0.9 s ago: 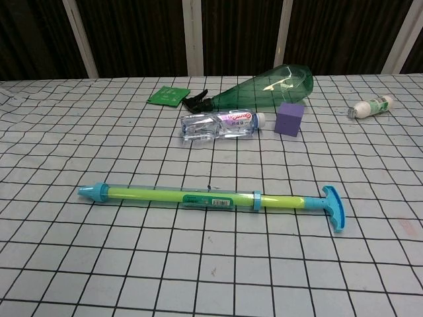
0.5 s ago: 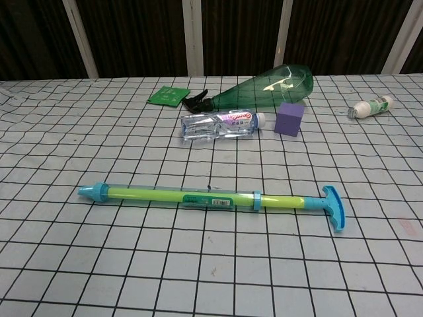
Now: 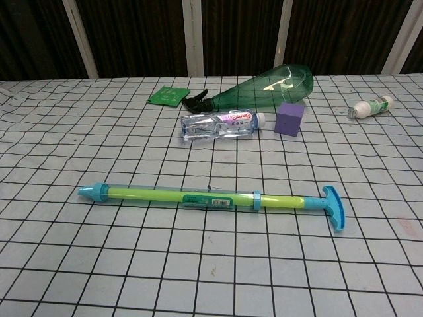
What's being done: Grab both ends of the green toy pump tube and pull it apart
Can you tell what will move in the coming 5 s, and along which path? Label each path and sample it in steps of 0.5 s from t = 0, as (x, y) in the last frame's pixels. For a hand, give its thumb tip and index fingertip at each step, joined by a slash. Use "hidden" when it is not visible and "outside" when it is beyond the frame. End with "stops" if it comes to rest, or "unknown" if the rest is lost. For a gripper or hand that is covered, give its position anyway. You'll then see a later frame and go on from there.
green and blue toy pump tube: (211, 199) (211, 199) (211, 199) (211, 199) (211, 199) (211, 199) (214, 199) (216, 196) (219, 193) (223, 190) (227, 187)
left robot hand: outside outside outside outside outside outside outside outside outside (74, 182)/(89, 147) (104, 195)/(115, 169)
right robot hand: outside (422, 168)/(420, 130) (350, 205)/(334, 174) (321, 211)/(311, 186) (303, 217)/(295, 195) (306, 213)/(300, 195) (309, 213)/(307, 198) (311, 207)/(309, 192) (313, 201)/(311, 186) (317, 195)/(314, 181) (321, 193)/(318, 178)

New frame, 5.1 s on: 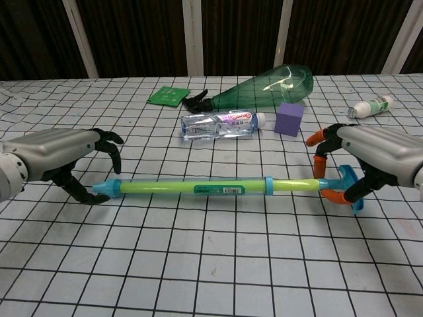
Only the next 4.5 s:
green and blue toy pump tube: (227, 187) (227, 186) (223, 181) (211, 168) (204, 156) (205, 155) (208, 153) (210, 151) (210, 169) (210, 174)
left robot hand: (108, 197)/(118, 173) (122, 197)/(128, 181) (114, 189)/(117, 176) (87, 178)/(91, 165) (44, 162)/(49, 149) (32, 160)/(37, 148) (30, 160)/(35, 148) (30, 159)/(35, 147) (32, 174)/(51, 116) outside
right robot hand: (321, 192)/(319, 178) (321, 192)/(319, 177) (328, 186)/(326, 172) (340, 171)/(339, 158) (369, 164)/(368, 151) (385, 164)/(384, 151) (392, 161)/(391, 148) (398, 158)/(397, 145) (416, 155)/(399, 107) outside

